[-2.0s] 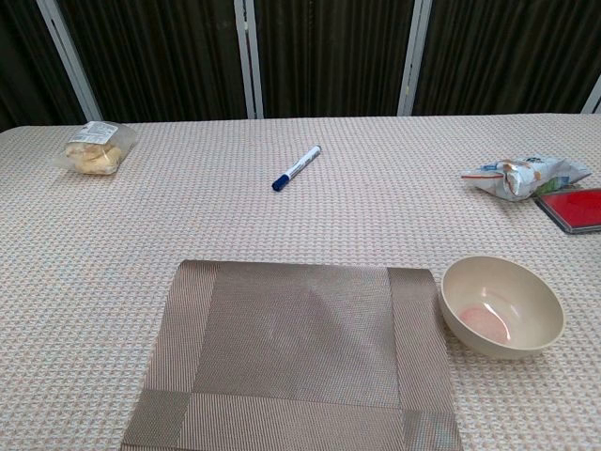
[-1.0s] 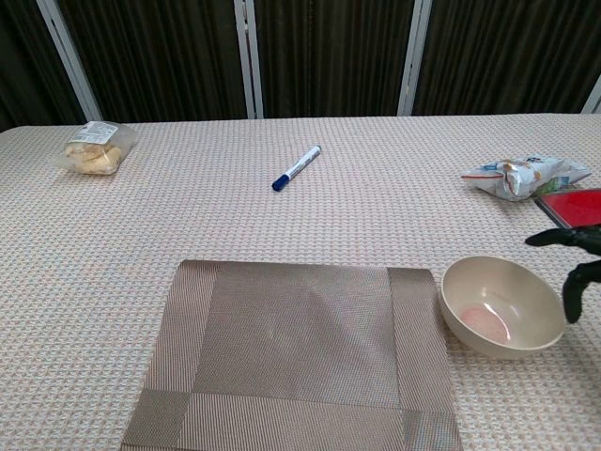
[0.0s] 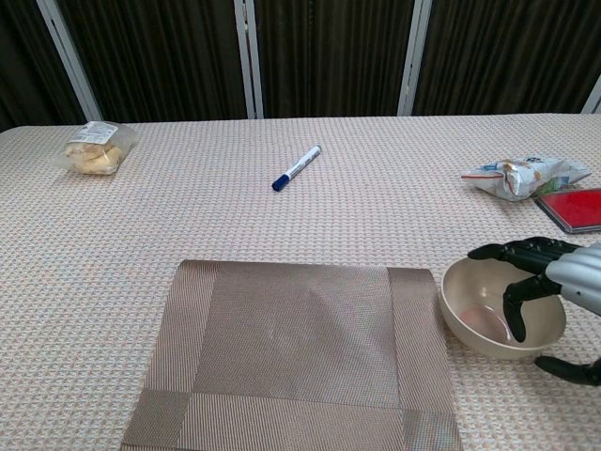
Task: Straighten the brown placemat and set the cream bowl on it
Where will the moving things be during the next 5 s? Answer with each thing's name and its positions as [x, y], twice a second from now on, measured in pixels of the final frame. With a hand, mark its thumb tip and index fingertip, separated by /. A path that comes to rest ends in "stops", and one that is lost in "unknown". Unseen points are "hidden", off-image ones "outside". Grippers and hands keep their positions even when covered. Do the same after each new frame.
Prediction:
cream bowl: [502, 307] [512, 226] [558, 156] [592, 158] [597, 184] stops
left robot hand: outside outside outside outside outside outside outside [85, 415]/[122, 366] [110, 449]/[147, 401] [128, 446]/[162, 397] [137, 448]/[170, 406]
right robot hand: [537, 361]/[520, 339] [538, 275]/[536, 257] [574, 193]/[578, 179] [599, 191]/[599, 177] outside outside outside outside outside outside outside

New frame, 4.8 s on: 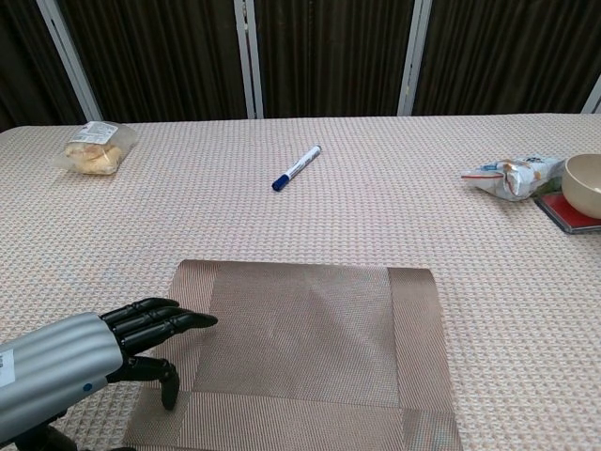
brown placemat: [299, 359] [300, 358] [300, 357] [300, 357] [300, 357] [300, 356] [299, 352] [298, 329] [300, 304] [300, 319] [300, 319]
left robot hand: [134, 449]/[169, 407] [141, 444]/[171, 404] [146, 429]/[170, 406] [150, 417]/[164, 408] [153, 410]/[158, 405] [171, 368]/[175, 362] [211, 264]/[214, 258] [219, 177]/[223, 171] [187, 141]/[189, 119] [168, 126]/[169, 38] outside

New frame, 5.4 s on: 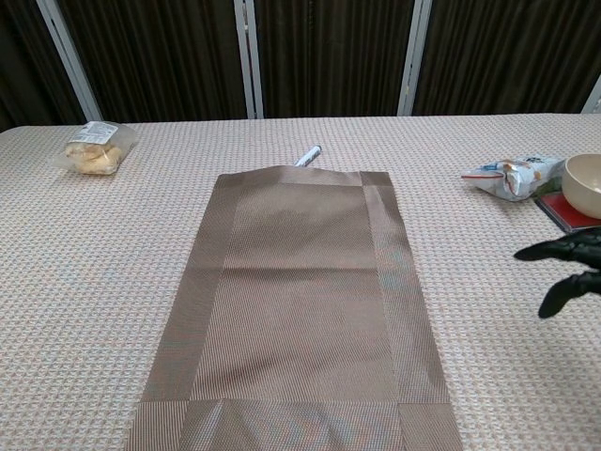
brown placemat: [300, 319] [300, 319] [300, 319] [300, 319] [300, 319] [300, 319] [298, 319] [300, 322] [310, 327] [349, 281] [396, 223]
right robot hand: [599, 385]/[542, 315] [515, 449]/[445, 393] [472, 449]/[409, 418] [463, 449]/[406, 421] [446, 449]/[392, 420] [453, 449]/[402, 421] [440, 449]/[390, 421] [423, 447]/[401, 432] [438, 437]/[428, 433] [467, 319]/[457, 315] [498, 173]/[487, 169]

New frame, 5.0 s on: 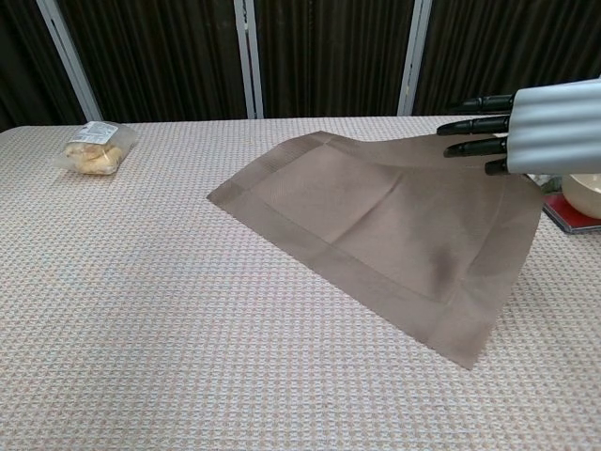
brown placemat: [396, 223] [414, 223] [421, 225] [421, 225] [421, 225] [421, 225] [421, 225] [422, 225] [423, 225] [423, 226] [416, 228]
left robot hand: outside outside outside [122, 191]/[155, 132] [196, 209]/[218, 167] [230, 221]/[248, 184] [246, 223]/[261, 191] [252, 215]/[264, 197] [253, 208]/[260, 203] [255, 214]/[259, 209] [248, 210]/[252, 205]
right robot hand: [498, 173]/[487, 169] [561, 145]/[519, 114] [599, 127]/[535, 77] outside outside outside outside outside outside outside outside

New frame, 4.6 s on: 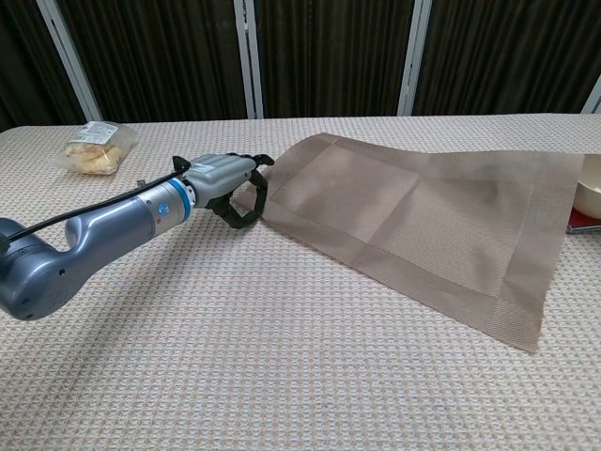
brown placemat: [423, 226] [415, 228] [406, 233] [377, 250] [352, 276] [337, 293] [321, 305] [305, 316] [293, 320] stops
left robot hand: [255, 215]/[259, 210] [246, 209]/[250, 204] [242, 222]/[246, 216] [216, 254]/[221, 249] [186, 310]/[192, 305] [172, 354]/[178, 349] [148, 371]/[154, 367] [121, 384]/[137, 374] [87, 369]/[145, 315] [29, 263]/[100, 141] outside

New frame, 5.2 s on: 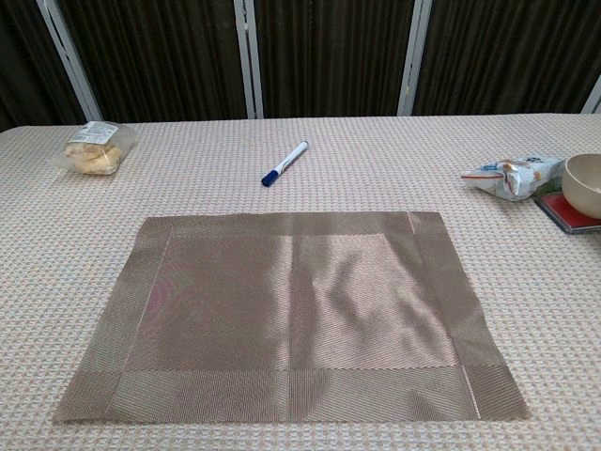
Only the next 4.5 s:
cream bowl: [598, 186] [598, 186] [595, 184] [592, 159] [485, 163] [335, 208] [299, 255] [306, 269] stops
right robot hand: outside [599, 216]/[599, 186] [599, 214]/[599, 199] [599, 194]/[599, 179] [518, 199]/[517, 187] [370, 241]/[365, 229] [339, 283]/[334, 273] [360, 303]/[320, 265] [461, 261]/[381, 158] [587, 184]/[522, 49]

